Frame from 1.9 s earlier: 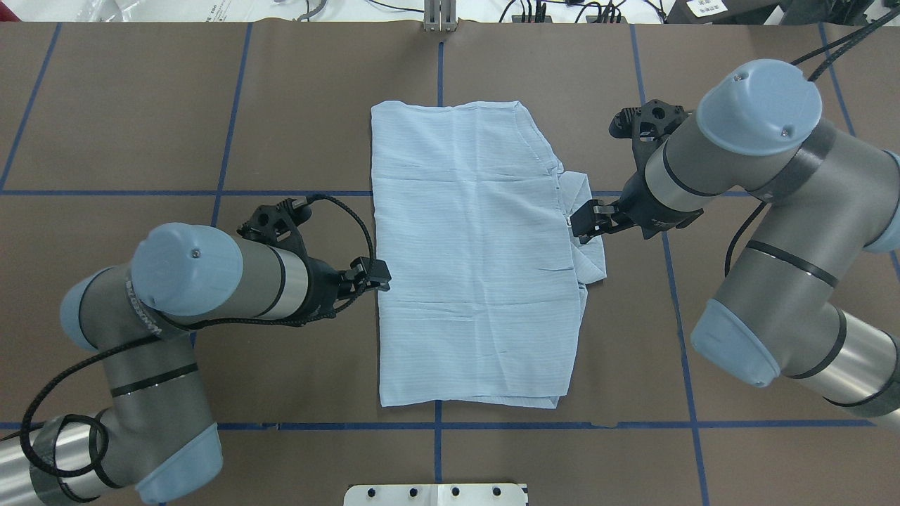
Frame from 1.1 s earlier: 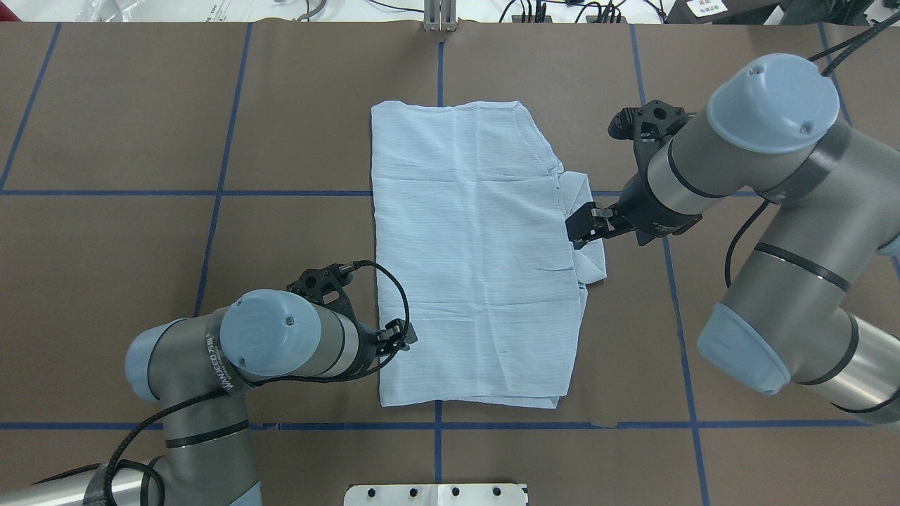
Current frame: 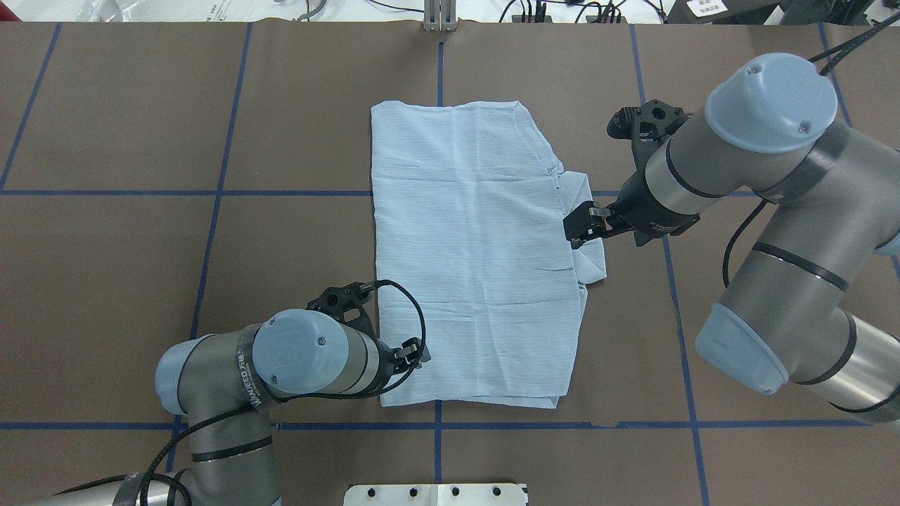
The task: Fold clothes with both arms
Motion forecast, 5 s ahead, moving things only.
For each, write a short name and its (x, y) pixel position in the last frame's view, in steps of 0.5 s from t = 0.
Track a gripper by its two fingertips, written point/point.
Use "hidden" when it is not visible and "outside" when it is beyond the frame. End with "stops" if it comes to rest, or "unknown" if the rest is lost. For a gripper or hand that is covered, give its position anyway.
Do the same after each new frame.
robot's left gripper: (372, 380)/(416, 362) (375, 394)/(420, 376) (377, 396)/(417, 380) (384, 393)/(412, 382) (386, 392)/(408, 384) (398, 387)/(398, 387) stops
robot's right gripper: (574, 243)/(633, 240) (574, 242)/(633, 240) (574, 243)/(633, 240) (575, 243)/(634, 240) (575, 243)/(634, 240) (575, 243)/(634, 240) (558, 259)/(618, 265) (523, 313)/(579, 336) (516, 343)/(566, 375) (521, 353)/(566, 390) (518, 369)/(563, 404)

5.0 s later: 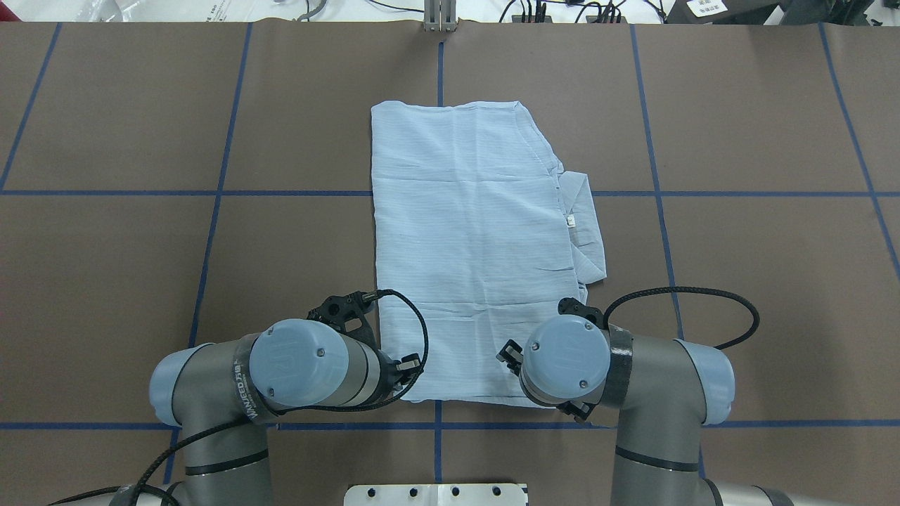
light blue shirt: (478, 254) (478, 254) (478, 254) (478, 254) (478, 254) (478, 254) (478, 254) (478, 254) (478, 254) (477, 257) (475, 292)
robot's left gripper: (397, 383)/(397, 383) (397, 383)/(397, 383) (396, 384)/(397, 384) (396, 384)/(397, 383) (396, 383)/(396, 383) (396, 383)/(396, 383) (396, 383)/(396, 383) (396, 383)/(396, 383) (397, 381)/(398, 381) (393, 385)/(393, 385) (378, 416)/(379, 416)
robot's right gripper: (518, 369)/(562, 404) (518, 377)/(563, 411) (520, 380)/(566, 414) (520, 382)/(566, 416) (521, 385)/(565, 418) (522, 388)/(561, 416) (525, 388)/(554, 409) (535, 390)/(540, 393) (530, 380)/(531, 381) (536, 383)/(537, 383) (536, 426)/(537, 427)

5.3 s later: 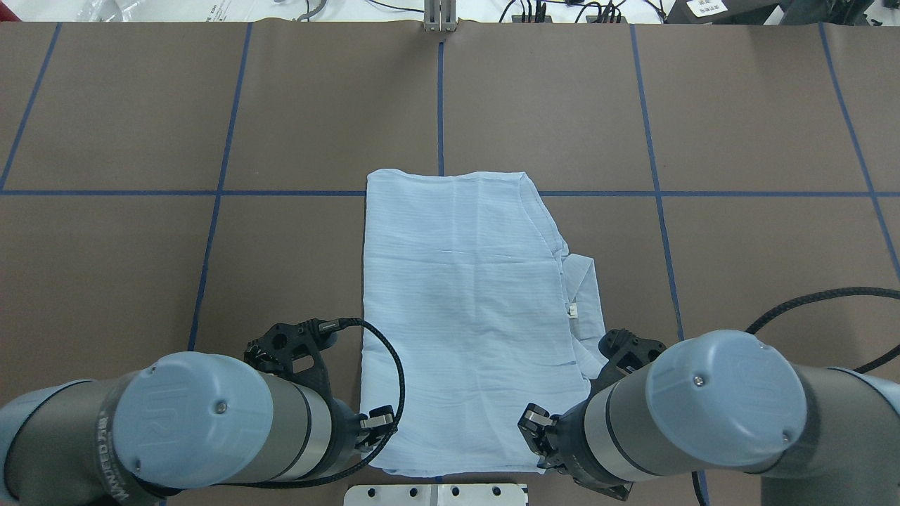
light blue shirt: (474, 327) (472, 315) (474, 299) (475, 286) (474, 277) (473, 268) stops
robot's left gripper: (368, 439)/(368, 438) (359, 450)/(359, 450) (360, 345)/(360, 345) (359, 253)/(360, 253) (373, 224)/(373, 224) (383, 196)/(383, 196) (382, 190)/(382, 190) (381, 184)/(384, 182) (344, 163)/(385, 148) (292, 169)/(341, 154) (266, 176)/(319, 162)
robot's right gripper: (542, 459)/(543, 459) (548, 432)/(549, 433) (549, 325)/(550, 326) (544, 244)/(544, 245) (515, 207)/(516, 208) (511, 184)/(511, 184) (513, 181)/(514, 181) (503, 175)/(517, 184) (477, 149)/(519, 176) (478, 145)/(525, 168) (535, 132)/(590, 146)

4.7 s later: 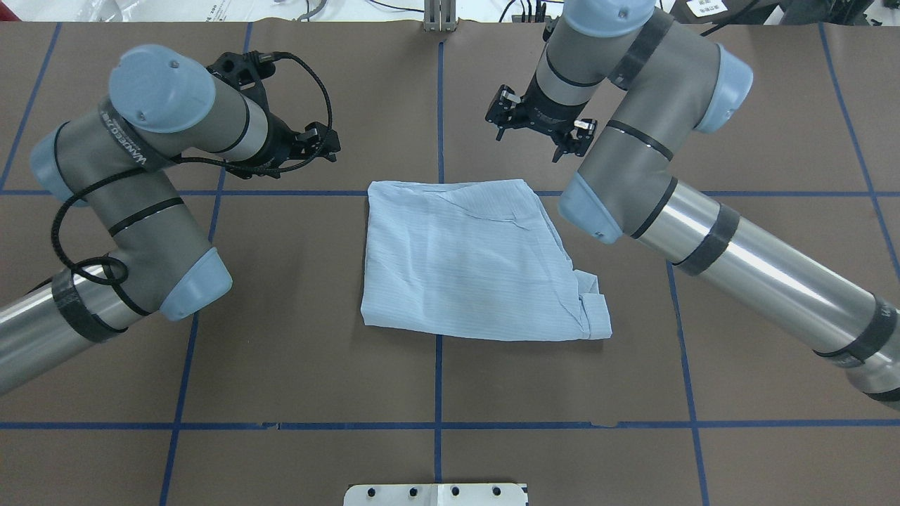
robot's left gripper: (280, 171)/(331, 156) (245, 181)/(301, 168) (148, 181)/(208, 175) outside/(55, 166) outside outside outside outside outside outside outside
robot's right gripper: (500, 138)/(551, 158) (580, 121)/(636, 131) (701, 99)/(759, 104) (856, 111)/outside outside outside outside outside outside outside outside

